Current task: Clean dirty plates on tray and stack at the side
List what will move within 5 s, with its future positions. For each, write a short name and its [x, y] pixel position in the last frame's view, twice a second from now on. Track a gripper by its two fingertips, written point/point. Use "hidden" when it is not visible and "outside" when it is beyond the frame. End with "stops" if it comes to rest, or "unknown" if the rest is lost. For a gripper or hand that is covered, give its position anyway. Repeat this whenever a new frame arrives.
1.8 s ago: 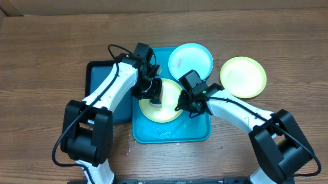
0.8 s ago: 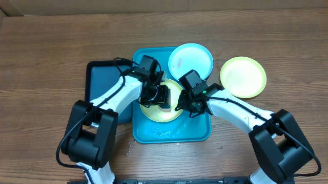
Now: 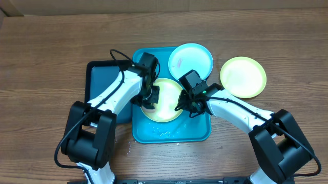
green scrubbing sponge: [149, 101] [162, 101] [153, 96] [122, 95] [117, 108] stops
robot's left gripper: [149, 103]/[150, 103] [167, 103]/[167, 103] [158, 90]/[159, 90] [118, 94]/[118, 94] [113, 108]/[118, 108] [104, 87]/[116, 85] [67, 89]/[89, 72] [57, 97]/[78, 78] stops

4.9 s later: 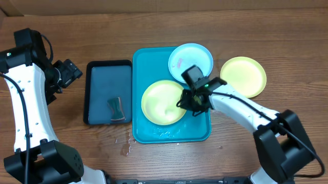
yellow plate: [163, 102] [150, 82] [122, 83] [112, 68] [106, 62] [101, 54] [95, 39] [90, 43] [92, 42] [105, 64] [107, 59]
robot's right gripper: [187, 106]/[187, 106] [173, 86]/[173, 86] [149, 83]/[149, 83] [139, 68]/[140, 68] [133, 56]/[133, 56] [128, 44]/[128, 44] [127, 32]/[127, 31] [121, 36]/[121, 36] [122, 35]/[122, 35] [130, 54]/[130, 54] [134, 50]/[135, 50]

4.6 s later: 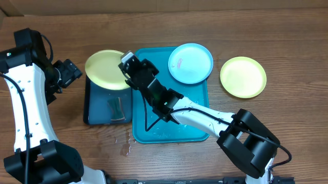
yellow plate: [109, 70] [107, 56] [116, 57] [174, 37] [237, 37] [259, 51] [255, 64] [250, 73] [246, 75] [243, 76] [243, 76]
robot's right gripper: [133, 59]/[133, 59] [136, 52]/[137, 52] [145, 53]/[146, 53] [195, 37]/[195, 37] [263, 54]/[263, 54] [275, 72]/[275, 72] [267, 89]/[267, 89] [261, 89]/[261, 89] [260, 89]/[260, 89] [258, 86]/[267, 96] [247, 80]/[259, 88]

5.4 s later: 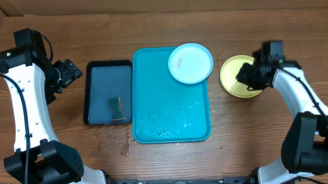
light blue plate with red stain: [191, 63] [191, 63] [191, 63] [191, 63] [191, 63] [191, 63] [190, 65] [190, 66] [189, 69] [177, 81] [169, 87]
robot's right gripper: [237, 75]/[242, 78] [209, 43]/[232, 46] [211, 50]/[227, 51] [213, 56]/[221, 57] [211, 62]/[219, 62] [208, 64]/[216, 65] [212, 65]/[212, 65] [209, 67]/[215, 68] [212, 70]/[213, 70] [198, 80]/[198, 80] [189, 89]/[195, 90]

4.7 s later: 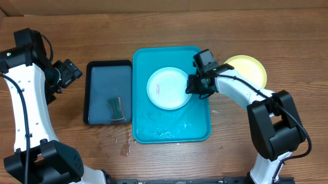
green scrubbing sponge: [116, 109] [116, 109] [116, 109] [116, 109] [116, 109] [116, 109] [116, 109] [116, 109] [116, 109] [115, 101] [114, 92]
robot's left gripper: [57, 97]/[78, 78] [57, 97]/[78, 78] [57, 97]/[78, 78] [56, 89]/[76, 69] [97, 99]/[119, 89] [107, 111]/[122, 107] [109, 108]/[121, 105] [111, 112]/[120, 109] [114, 113]/[116, 112] [113, 98]/[113, 98] [112, 91]/[113, 91]
robot's right gripper: [192, 89]/[192, 89] [192, 88]/[193, 88] [193, 89]/[193, 89] [192, 93]/[192, 93] [188, 95]/[191, 95] [188, 94]/[191, 95] [187, 94]/[191, 95] [187, 94]/[191, 95] [187, 94]/[191, 95] [185, 93]/[193, 95] [184, 91]/[193, 93]

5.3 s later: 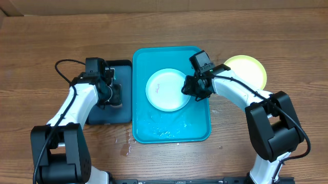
green scrubbing sponge: [116, 97] [117, 100] [117, 99] [117, 99] [117, 99] [117, 99] [117, 97] [116, 96] [112, 96] [105, 81] [105, 82]
robot's left gripper: [115, 98]/[115, 98] [117, 101]/[117, 101] [114, 100]/[119, 99] [114, 99]/[119, 98] [113, 99]/[121, 98] [117, 98]/[118, 98] [116, 91]/[116, 91] [116, 98]/[116, 98] [111, 93]/[111, 93] [103, 81]/[104, 81] [105, 80]/[105, 80]
robot's right gripper: [184, 91]/[193, 93] [184, 91]/[194, 93] [188, 91]/[189, 91] [188, 91]/[188, 91] [188, 92]/[188, 92] stops

